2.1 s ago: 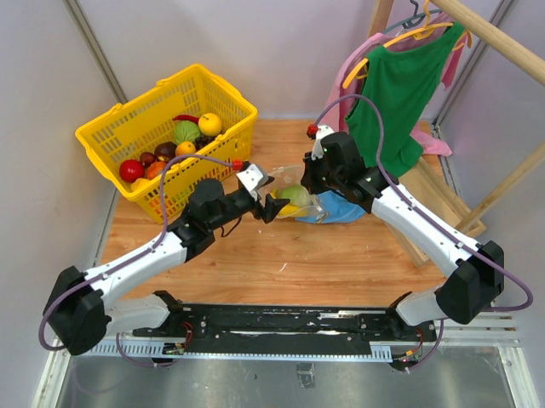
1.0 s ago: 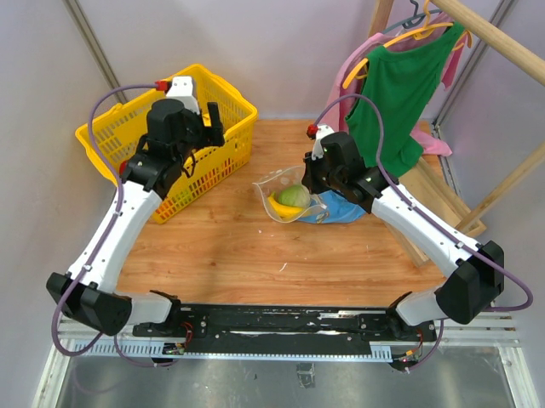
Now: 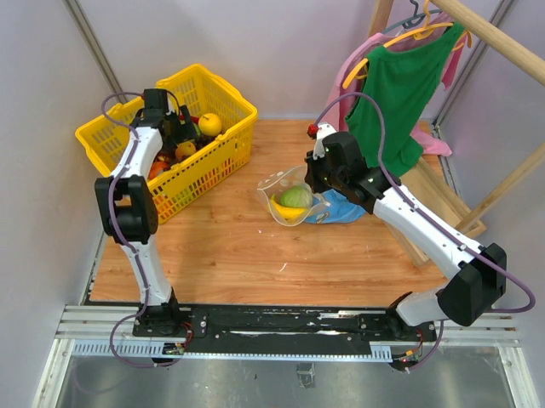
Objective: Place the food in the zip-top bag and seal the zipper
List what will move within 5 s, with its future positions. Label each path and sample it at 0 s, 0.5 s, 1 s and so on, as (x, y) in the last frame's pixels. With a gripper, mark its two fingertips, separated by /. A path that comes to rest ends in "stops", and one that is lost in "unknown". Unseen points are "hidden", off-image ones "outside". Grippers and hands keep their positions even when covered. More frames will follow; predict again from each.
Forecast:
yellow-orange mango: (185, 152) (185, 152) (182, 148) (174, 127) (183, 117) (229, 127) (257, 157) (274, 180) (269, 191) (262, 191) (264, 190)
robot's left gripper: (171, 146)/(195, 136) (179, 153)/(197, 146) (177, 151)/(193, 145) (165, 125)/(182, 119) (173, 113)/(192, 109) (227, 131)/(244, 132) (248, 156)/(263, 156) (266, 178)/(279, 178) (260, 191)/(276, 186) (251, 189)/(267, 181) (250, 186)/(269, 175)
robot's right gripper: (307, 178)/(307, 178) (310, 176)/(311, 176) (310, 176)/(311, 176) (310, 177)/(310, 176) (309, 177)/(310, 176) (308, 177)/(308, 177) (309, 174)/(310, 174) (307, 171)/(308, 171) (305, 171)/(305, 171) (292, 177)/(293, 177) (291, 178)/(292, 178)

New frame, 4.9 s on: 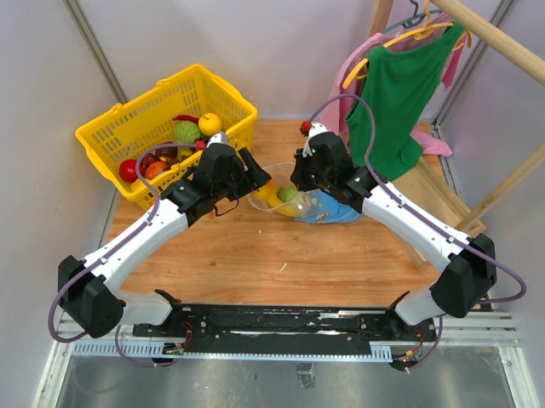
clear zip-top bag: (285, 190) (284, 192) (286, 194) (286, 195) (287, 193) (288, 190) (289, 191) (294, 197) stops
yellow-orange mango: (262, 189) (272, 196) (272, 201) (273, 202) (273, 197) (273, 190) (276, 191) (281, 199) (281, 202) stops
yellow banana: (283, 207) (284, 211) (285, 213) (286, 213) (283, 211) (279, 209) (282, 209) (290, 217) (292, 218) stops
round green vegetable: (290, 194) (290, 195) (292, 197) (293, 198) (293, 200) (294, 202) (297, 202) (303, 204) stops
robot's left gripper: (251, 186)/(269, 176) (246, 188)/(266, 178) (239, 196)/(257, 189) (254, 208)/(257, 207) (262, 179)/(262, 179) (262, 185)/(262, 185) (261, 186)/(263, 186) (245, 174)/(264, 174) (196, 136)/(225, 132) (153, 145)/(180, 135) (152, 158)/(173, 142)
robot's right gripper: (291, 178)/(292, 178) (291, 178)/(292, 178) (291, 178)/(292, 178) (292, 178)/(293, 178) (306, 172)/(307, 172) stops

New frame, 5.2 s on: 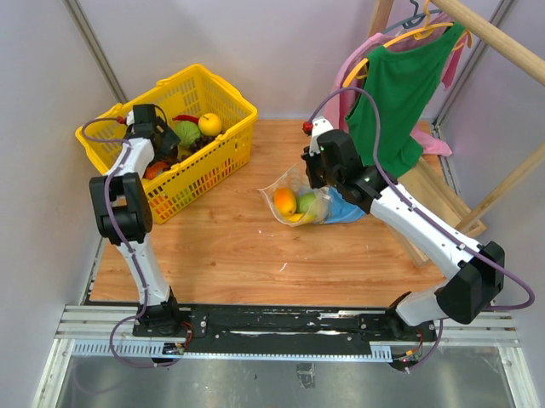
robot's left gripper: (156, 159)/(174, 143) (158, 159)/(173, 144) (158, 156)/(173, 144) (160, 136)/(163, 134) (155, 152)/(174, 141) (157, 154)/(176, 143) (158, 150)/(175, 141) (164, 133)/(165, 133) (147, 151)/(167, 143) (133, 166)/(157, 155) (136, 175)/(157, 161)

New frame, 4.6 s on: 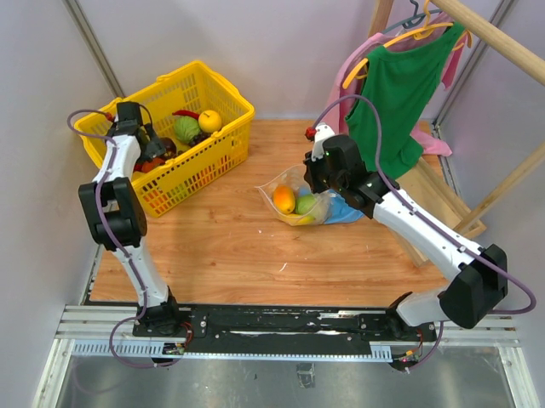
small orange pumpkin: (152, 167) (152, 167) (152, 167) (152, 167) (151, 166) (151, 162) (152, 162) (152, 164) (148, 154) (154, 139) (183, 118)
robot's left gripper: (132, 168)/(156, 156) (137, 173)/(157, 159) (146, 168)/(163, 155) (142, 171)/(162, 157) (146, 168)/(162, 159) (146, 152)/(152, 150) (138, 159)/(161, 148) (146, 167)/(162, 161) (138, 151)/(155, 145) (144, 138)/(161, 131) (172, 118)/(190, 115)

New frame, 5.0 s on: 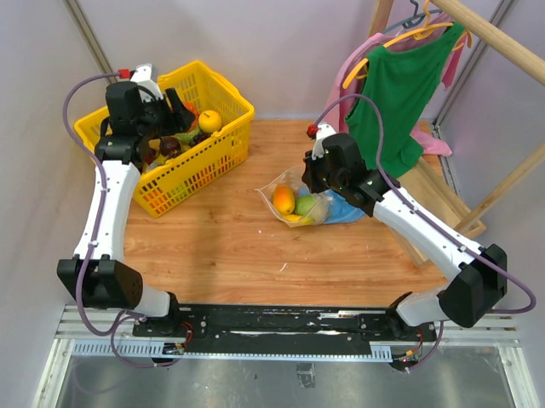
small orange pumpkin: (185, 116) (247, 146) (279, 186) (285, 197) (290, 208) stops
robot's left gripper: (176, 118)/(194, 115) (246, 146)/(261, 155) (274, 180)/(284, 196) (284, 186)/(293, 202) (280, 183)/(293, 204) (269, 170)/(287, 189) (231, 157)/(259, 167) (171, 144)/(200, 140) (143, 155)/(168, 146) (139, 174)/(158, 162) (155, 173)/(166, 165)

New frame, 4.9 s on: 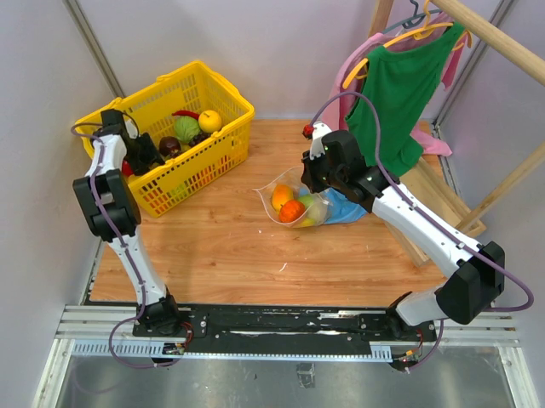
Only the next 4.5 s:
bunch of red grapes: (169, 162) (169, 162) (169, 162) hidden hidden hidden hidden hidden hidden (159, 130)
robot's left gripper: (154, 173)/(166, 164) (160, 168)/(172, 161) (160, 172)/(175, 165) (150, 176)/(167, 171) (147, 176)/(164, 170) (151, 175)/(168, 169) (161, 178)/(169, 175) (163, 172)/(163, 172) (147, 136)/(148, 136) (149, 119)/(149, 119)

